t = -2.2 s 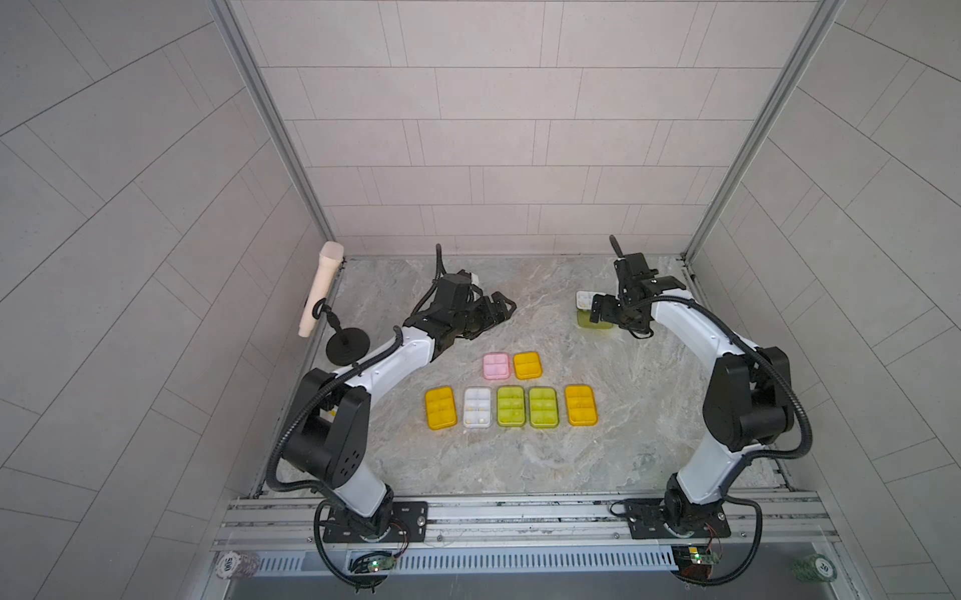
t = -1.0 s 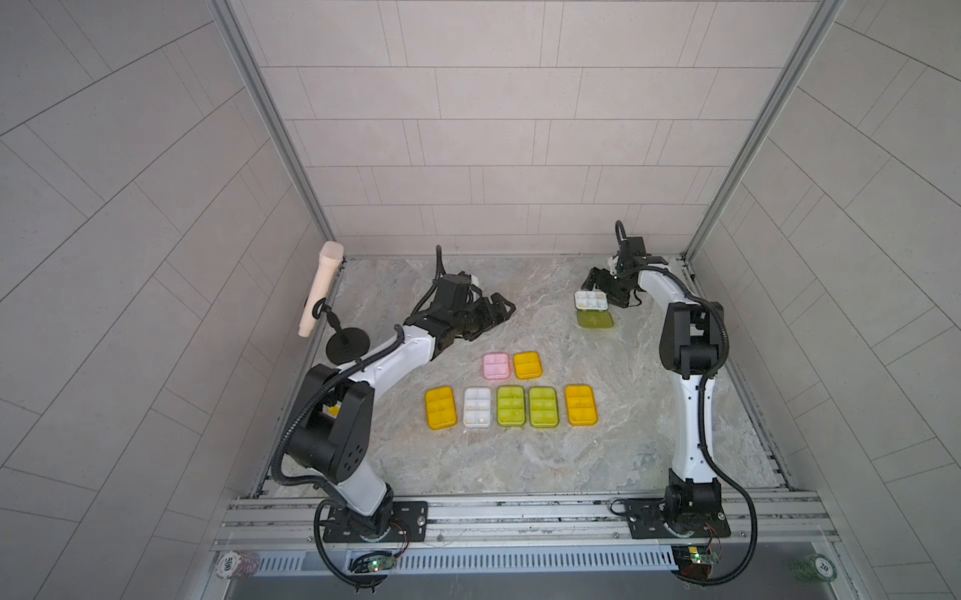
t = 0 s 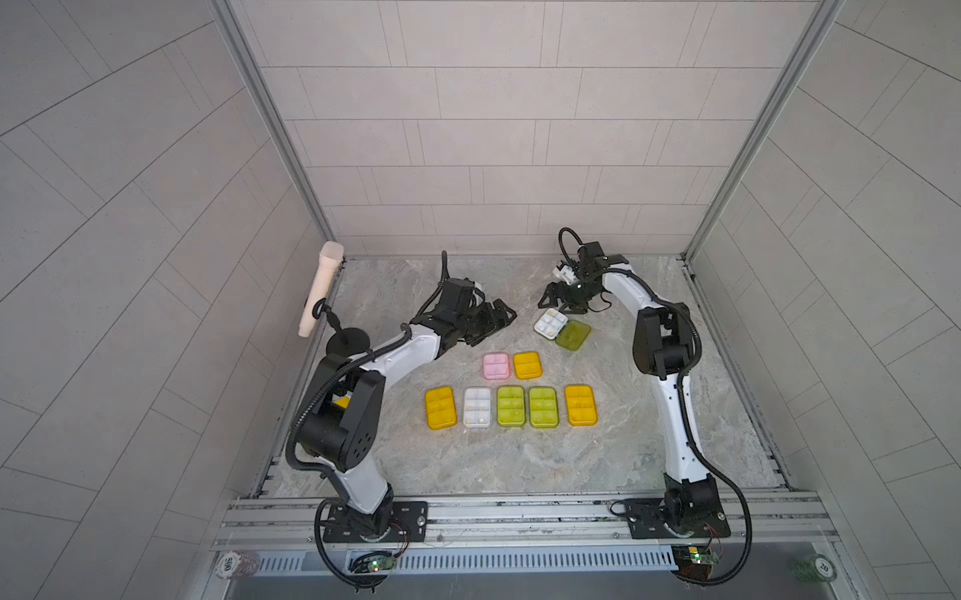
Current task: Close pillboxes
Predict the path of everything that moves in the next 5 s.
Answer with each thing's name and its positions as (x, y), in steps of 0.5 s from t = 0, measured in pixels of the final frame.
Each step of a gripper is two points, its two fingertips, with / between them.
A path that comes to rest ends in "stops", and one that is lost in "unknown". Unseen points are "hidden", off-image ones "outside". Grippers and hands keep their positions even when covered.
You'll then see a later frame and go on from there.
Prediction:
left gripper: (500, 301)/(517, 315) (503, 304)/(519, 318) (512, 304)/(526, 320) (527, 304)/(539, 321) (533, 307)/(544, 324) (536, 310)/(545, 328) (538, 312)/(547, 330) (537, 312)/(546, 330) (532, 315)/(543, 331) (500, 289)/(514, 303) (486, 288)/(501, 300)
right gripper: (539, 306)/(548, 288) (535, 309)/(543, 291) (548, 308)/(556, 290) (563, 320)/(574, 302) (563, 325)/(575, 307) (558, 328)/(570, 310) (555, 329)/(568, 311) (553, 326)/(566, 308) (545, 323)/(559, 305) (538, 318)/(551, 300) (533, 316)/(545, 298)

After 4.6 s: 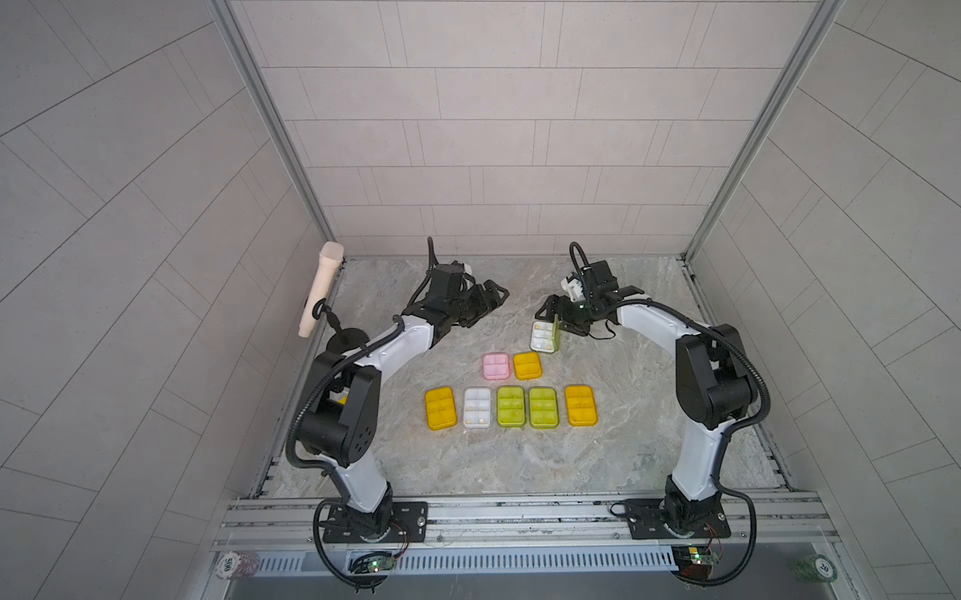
white pillbox with green lid: (547, 336) (544, 336) (544, 336) (544, 336) (544, 336) (544, 336) (548, 337) (559, 338) (591, 359) (618, 392) (616, 402)
right gripper: (536, 316)/(550, 298) (535, 316)/(545, 298) (540, 327)/(543, 308) (544, 334)/(542, 315) (544, 334)/(542, 315) (537, 335)/(535, 315) (533, 336)/(532, 315) (543, 337)/(541, 316) (574, 355)/(573, 333) (600, 388)/(599, 364) (599, 399)/(598, 375)

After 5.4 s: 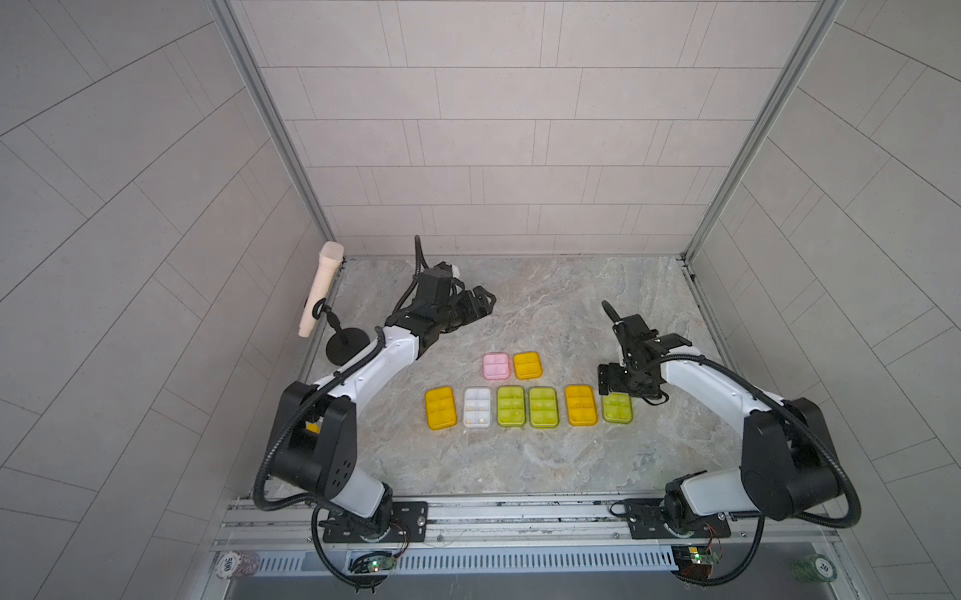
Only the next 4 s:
left gripper: (480, 288)/(494, 298) (467, 319)/(476, 318) (423, 366)/(432, 374) (419, 353)/(426, 358) (419, 341)/(424, 346) stops
right gripper: (601, 393)/(599, 367) (604, 352)/(602, 324) (614, 349)/(619, 324) (615, 350)/(618, 326) (621, 358)/(623, 334) (622, 370)/(622, 346) (616, 369)/(618, 346) (619, 356)/(621, 335) (619, 358)/(620, 337)

